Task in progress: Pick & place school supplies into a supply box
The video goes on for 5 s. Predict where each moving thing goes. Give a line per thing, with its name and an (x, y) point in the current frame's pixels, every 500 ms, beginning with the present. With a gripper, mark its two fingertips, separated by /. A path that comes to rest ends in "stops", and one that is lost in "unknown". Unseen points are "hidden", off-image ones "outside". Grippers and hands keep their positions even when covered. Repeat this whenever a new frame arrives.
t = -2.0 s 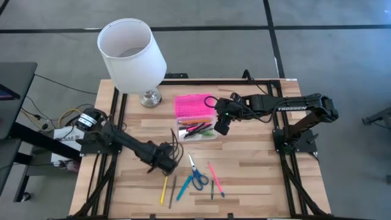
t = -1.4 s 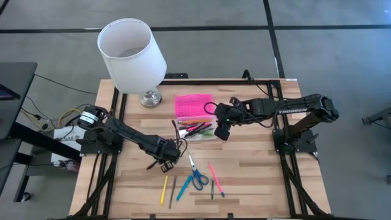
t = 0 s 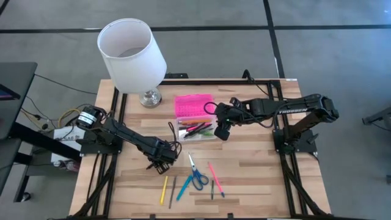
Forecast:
dark red pencil: (158, 161) (158, 161) (158, 160) (160, 159) (167, 155) (189, 130) (191, 123) (192, 125) (193, 127) stops
robot's left gripper: (153, 159)/(155, 163) (154, 160)/(156, 163) (156, 161)/(156, 161) (157, 160)/(157, 160) (165, 155)/(165, 156) (188, 130)/(188, 131) (190, 123)/(190, 123) (191, 128)/(191, 128) (191, 125)/(192, 128) (191, 126)/(192, 132) (182, 132)/(183, 139)
robot's right gripper: (217, 122)/(219, 117) (217, 122)/(219, 118) (217, 122)/(219, 118) (217, 122)/(219, 118) (218, 127)/(220, 122) (222, 132)/(224, 127) (221, 133)/(224, 128) (221, 133)/(224, 128) (222, 133)/(224, 128) (222, 140)/(225, 136) (222, 156)/(224, 151)

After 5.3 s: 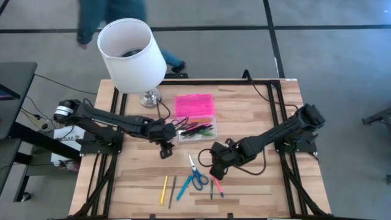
pink pen: (216, 180) (216, 180) (216, 180) (216, 180) (218, 180) (224, 178) (229, 175) (233, 172) stops
robot's left gripper: (172, 139)/(174, 146) (163, 138)/(165, 144) stops
robot's right gripper: (214, 163)/(216, 158) (210, 171)/(214, 168) (210, 173)/(214, 170) (211, 176)/(215, 173) (216, 177)/(220, 174) (225, 176)/(226, 175) (229, 171)/(229, 171) (229, 165)/(230, 164) (230, 166)/(232, 164) (231, 171)/(234, 169) (232, 173)/(234, 172)

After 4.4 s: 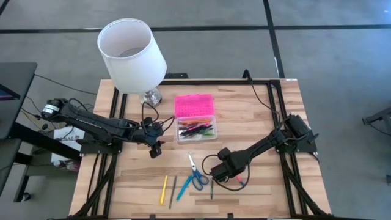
pink pen: (233, 172) (233, 172) (233, 172) (233, 172) hidden hidden (197, 125) stops
robot's left gripper: (163, 135)/(165, 142) (163, 136)/(165, 142) (164, 136)/(166, 142) (164, 136)/(166, 142) (164, 135)/(166, 142) (164, 134)/(167, 140) (165, 133)/(168, 138) (167, 131)/(171, 136) (167, 132)/(171, 136) (167, 137)/(170, 142) (161, 162)/(165, 166)
robot's right gripper: (231, 170)/(233, 168) (232, 173)/(234, 171) (232, 171)/(232, 171) (232, 170)/(232, 170) (228, 165)/(228, 165) (215, 139)/(215, 139) (200, 121)/(200, 121) (198, 122)/(198, 122) (198, 127)/(198, 126) (198, 128)/(199, 125) (206, 126)/(206, 122)

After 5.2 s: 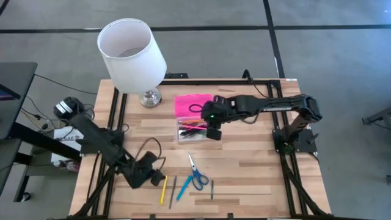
yellow marker: (164, 190) (164, 190) (164, 190) (163, 188) hidden hidden (166, 172) (169, 159) hidden hidden (194, 122)
robot's left gripper: (162, 175)/(166, 177) (160, 181)/(166, 185) (159, 184)/(165, 188) (160, 186)/(165, 190) (160, 187)/(163, 189) (160, 184)/(160, 184) (164, 170)/(164, 170) (171, 153)/(172, 153) (194, 126)/(194, 127) (194, 121)/(195, 122) (194, 120)/(195, 123)
robot's right gripper: (207, 122)/(208, 118) (215, 114)/(216, 110) (222, 112)/(223, 107) (225, 115)/(227, 110) stops

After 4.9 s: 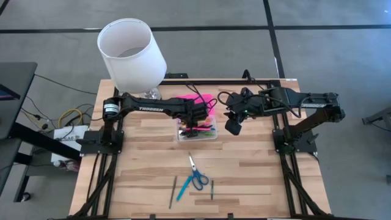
pink pen: (196, 129) (198, 137) stops
robot's left gripper: (194, 120)/(195, 123) (190, 116)/(191, 122) (176, 119)/(177, 125) (157, 124)/(158, 129) stops
robot's right gripper: (225, 114)/(227, 110) (225, 124)/(227, 119) (217, 144)/(219, 140) (212, 165)/(215, 163) (212, 184)/(216, 183) (209, 190)/(213, 189) (213, 187)/(217, 186) (210, 192)/(214, 191) (221, 193)/(221, 193) (225, 191)/(226, 191) (223, 186)/(223, 186)

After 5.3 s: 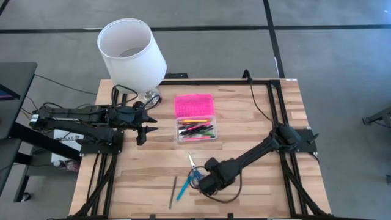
robot's left gripper: (158, 122)/(158, 127) (158, 122)/(159, 127) (158, 122)/(159, 126) (161, 117)/(162, 120) (164, 118)/(166, 121) (167, 137)/(169, 140) (168, 163)/(170, 166) (172, 178)/(175, 181) (171, 186)/(175, 188) stops
robot's right gripper: (220, 177)/(220, 177) (208, 151)/(208, 151) (200, 127)/(200, 127) (203, 121)/(203, 121) (202, 121)/(202, 118) (201, 125)/(203, 119) (209, 114)/(210, 108) (222, 104)/(223, 99) (231, 98)/(232, 92) stops

